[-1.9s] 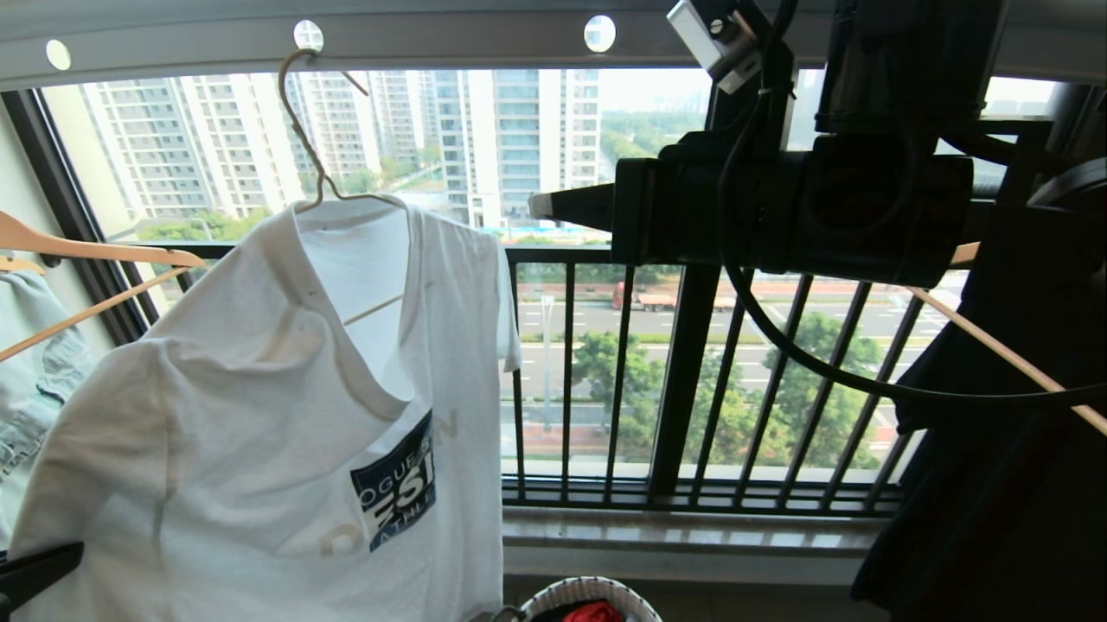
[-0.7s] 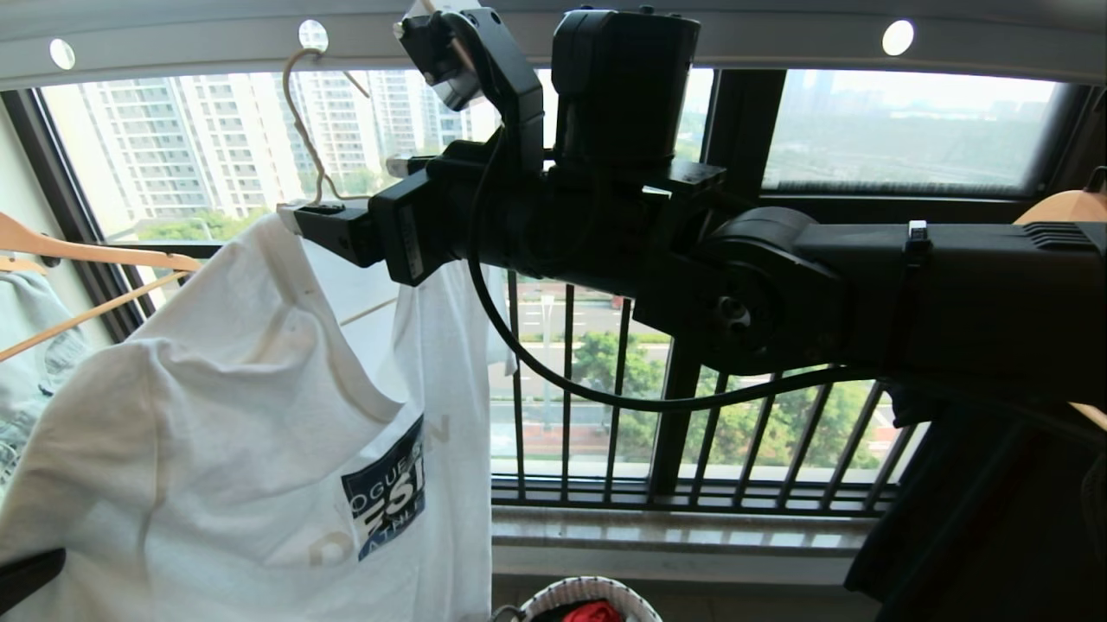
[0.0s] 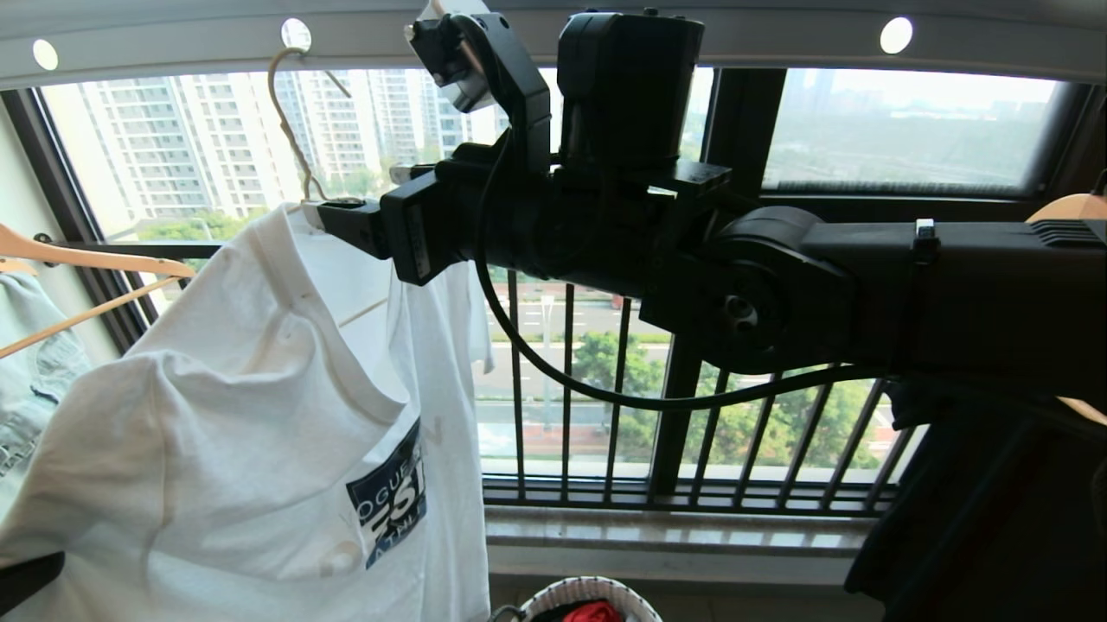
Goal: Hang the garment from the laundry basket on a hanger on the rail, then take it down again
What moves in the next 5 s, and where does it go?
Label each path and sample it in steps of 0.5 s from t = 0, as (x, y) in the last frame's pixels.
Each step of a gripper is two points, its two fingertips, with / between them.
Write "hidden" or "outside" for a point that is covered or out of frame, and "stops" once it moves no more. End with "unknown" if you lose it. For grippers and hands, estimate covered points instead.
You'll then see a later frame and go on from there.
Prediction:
white printed T-shirt: (270, 439) (275, 439) (279, 440) (275, 444) (263, 446) (302, 437) (350, 426) (362, 423) (305, 435) (269, 443) (270, 443)
thin gold metal hanger: (316, 247) (314, 252) (308, 257) (282, 265) (272, 270) (316, 258) (360, 245) (373, 240) (329, 254) (291, 266) (289, 266)
robot's left gripper: (27, 571)/(33, 573) (39, 606)/(45, 608) outside outside outside outside outside outside/(56, 538) outside/(23, 481) (1, 581)/(5, 582) outside
robot's right gripper: (281, 198)/(371, 165) (363, 197)/(365, 196) (376, 202)/(378, 201) (385, 207)/(388, 207) (398, 202)/(400, 201) (418, 202)/(419, 202) (433, 206)/(435, 206) (441, 202)/(443, 201) (457, 208)/(459, 208) (473, 222)/(475, 222) (477, 233)/(479, 232)

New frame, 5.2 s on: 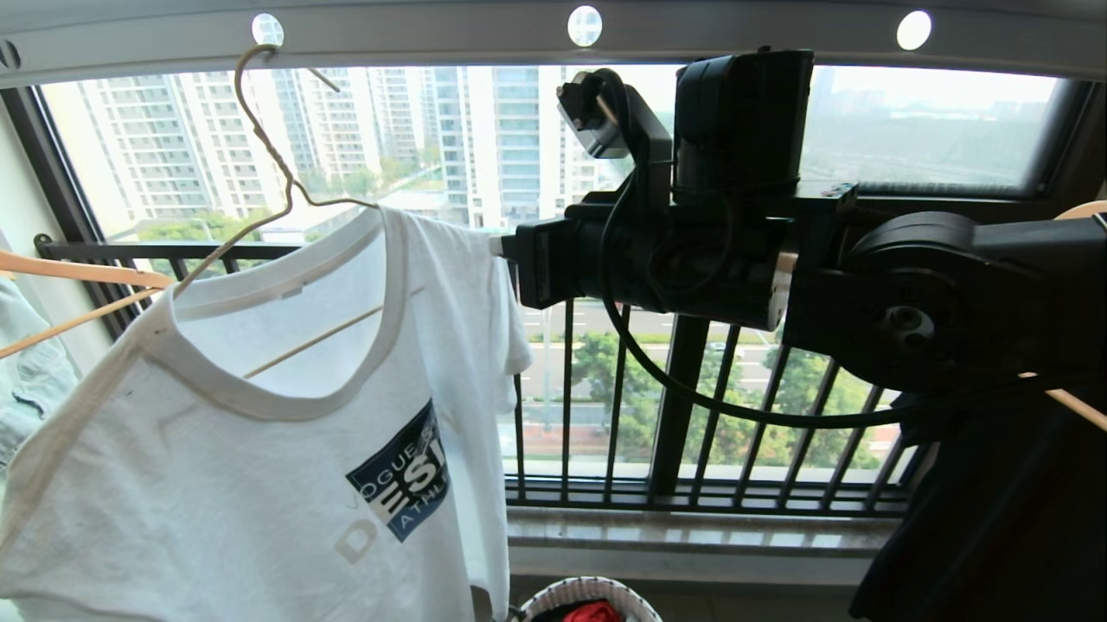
white printed T-shirt: (273, 442) (306, 434) (353, 420) (342, 423) (301, 438) (283, 445) (264, 445) (242, 444) (250, 441) (319, 433) (366, 422)
thin gold metal hanger: (294, 264) (328, 250) (362, 242) (348, 246) (307, 257) (283, 264) (263, 268) (244, 270) (267, 264) (321, 258) (364, 248)
robot's left gripper: outside outside (11, 542)/(143, 568) (45, 527)/(182, 548) (17, 550)/(164, 565) (44, 568)/(116, 575) outside outside outside/(33, 582) outside/(10, 619) outside
robot's right gripper: (477, 238)/(479, 238) (481, 244)/(483, 244) (495, 247)/(497, 246) (497, 239)/(499, 239) (498, 235)/(500, 235) (499, 233)/(501, 233) (500, 228)/(501, 227) (500, 234)/(501, 233) (500, 229)/(501, 229) (502, 240)/(504, 240) (506, 243)/(508, 243)

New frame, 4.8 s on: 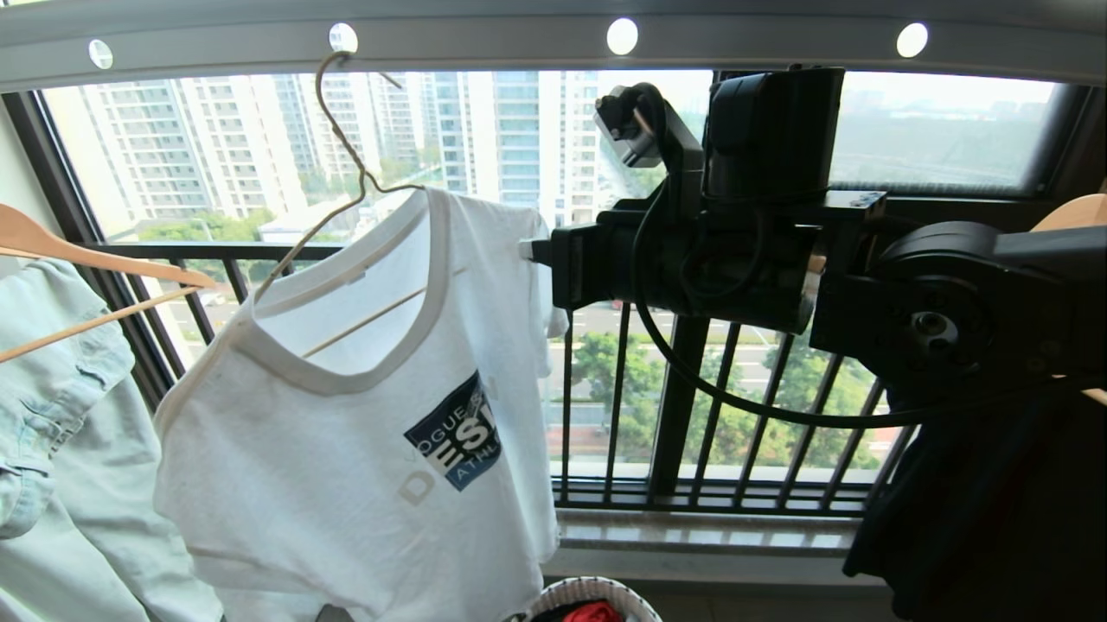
white printed T-shirt: (370, 422) (359, 423) (322, 432) (280, 440) (286, 438) (320, 430) (341, 425) (341, 425) (315, 432) (283, 440) (294, 436)
thin gold metal hanger: (362, 249) (368, 247) (320, 257) (288, 259) (288, 262) (320, 256) (340, 252) (339, 252) (318, 256) (292, 261) (300, 260)
robot's right gripper: (507, 244)/(509, 243) (511, 241)/(513, 240) (613, 279)/(615, 279) (1044, 267)/(1046, 267) outside outside outside outside outside stops

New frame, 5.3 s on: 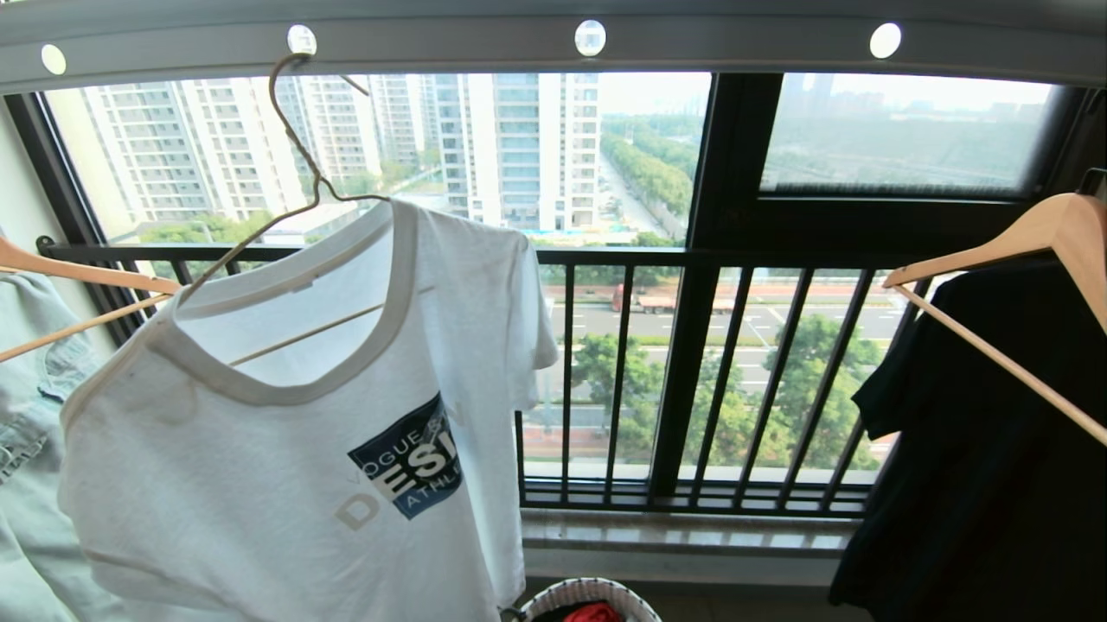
white printed T-shirt: (308, 432) (335, 429) (356, 423) (317, 431) (273, 439) (284, 439) (310, 433) (328, 429) (333, 427) (303, 433) (283, 435)
thin gold metal hanger: (315, 257) (344, 251) (353, 251) (324, 254) (289, 261) (295, 263) (322, 257) (340, 253) (345, 251) (315, 257) (295, 260)
robot's left gripper: outside outside outside outside (85, 181)/(88, 181) (110, 218)/(113, 218) (109, 193)/(111, 194) (156, 220)/(194, 224) (209, 201)/(269, 214) (249, 210)/(313, 226) (266, 195)/(333, 213)

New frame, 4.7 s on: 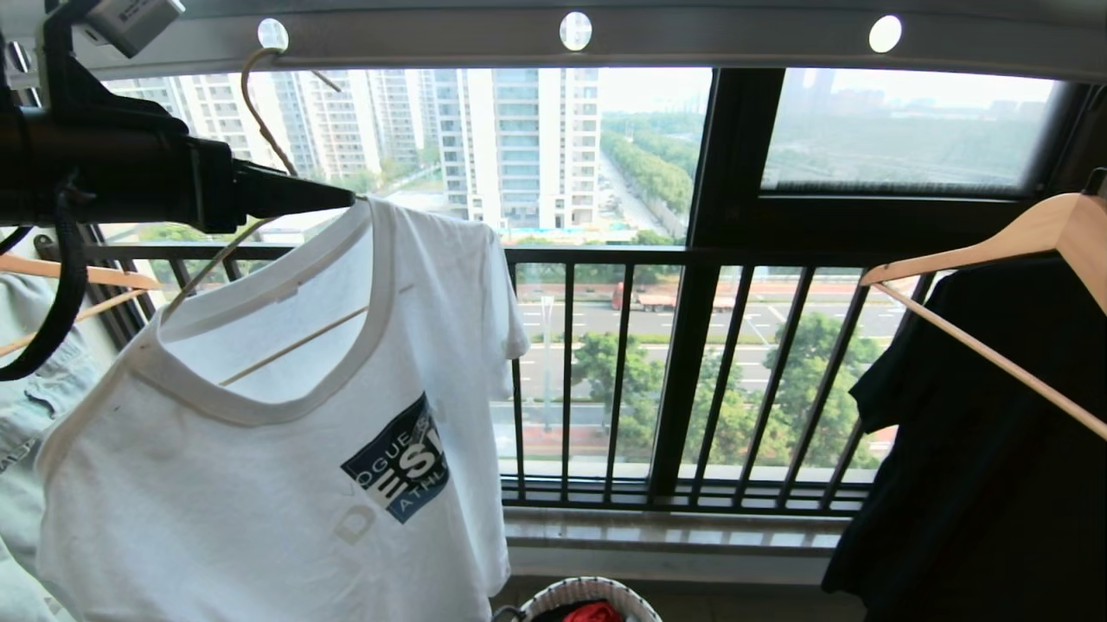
white printed T-shirt: (289, 435) (277, 435) (279, 431) (265, 425) (248, 409) (236, 448) (245, 521) (292, 556) (372, 540) (437, 524) (494, 513)
thin gold metal hanger: (296, 261) (294, 260) (292, 249) (278, 236) (254, 207) (204, 256) (212, 366) (273, 421) (368, 422) (432, 416) (498, 410)
robot's left gripper: (257, 189)/(324, 207) (277, 181)/(327, 195) (304, 184)/(307, 185) (287, 164)/(291, 165) (263, 127)/(267, 128) (205, 128)/(209, 129) (224, 295)/(228, 297) (280, 330)/(284, 332) (390, 344)/(393, 345) (447, 337)/(450, 338) (508, 342)/(511, 343)
robot's right gripper: outside outside outside outside outside outside outside outside (1020, 363)/(1021, 362) (800, 325)/(801, 325) (698, 334)/(699, 333)

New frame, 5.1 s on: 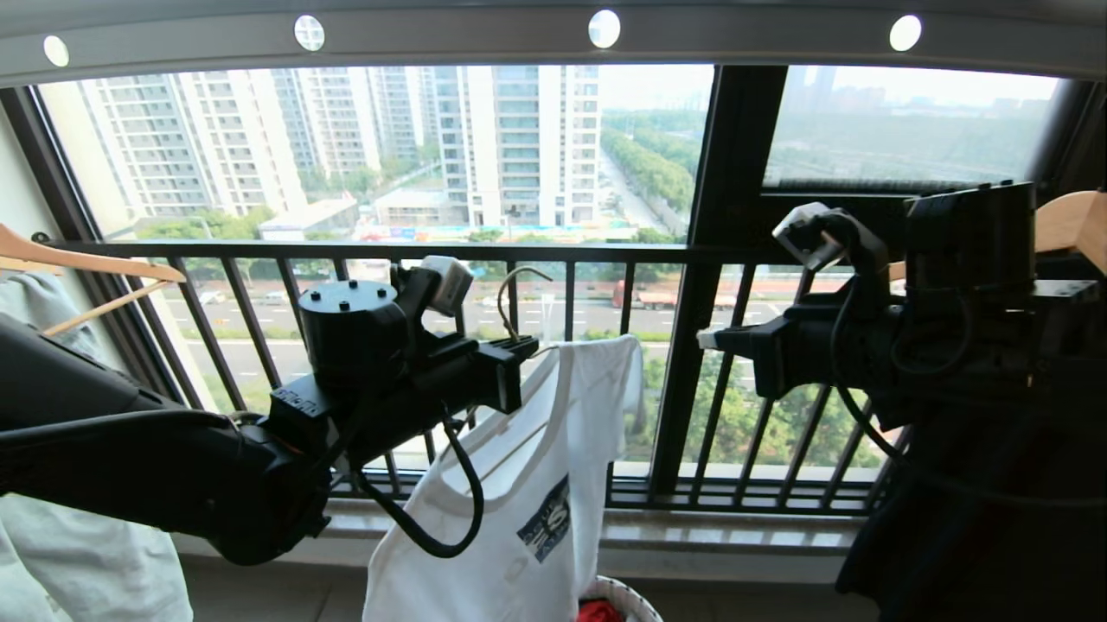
white printed T-shirt: (502, 511) (513, 510) (523, 506) (519, 498) (521, 492) (540, 484) (557, 466) (554, 463) (537, 475) (565, 466) (577, 466)
thin gold metal hanger: (507, 409) (520, 402) (526, 393) (524, 384) (522, 378) (521, 375) (522, 373) (521, 370) (519, 372) (535, 375) (538, 370)
robot's left gripper: (513, 347)/(517, 348) (528, 336)/(532, 337) (534, 320)/(538, 320) (537, 316)/(541, 317) (534, 306)/(538, 306) (530, 305)/(535, 305) (523, 308)/(527, 308) (522, 306)/(526, 307) (521, 306)/(525, 306) (531, 322)/(536, 322) (532, 319)/(536, 319)
robot's right gripper: (685, 337)/(686, 337) (600, 361)/(647, 343) (555, 373)/(628, 346) (557, 356)/(639, 333) (577, 325)/(661, 309) (629, 304)/(660, 299) (683, 277)/(684, 277) (704, 280)/(705, 280) (680, 307)/(682, 307) (699, 282)/(700, 283) (705, 283)/(706, 283)

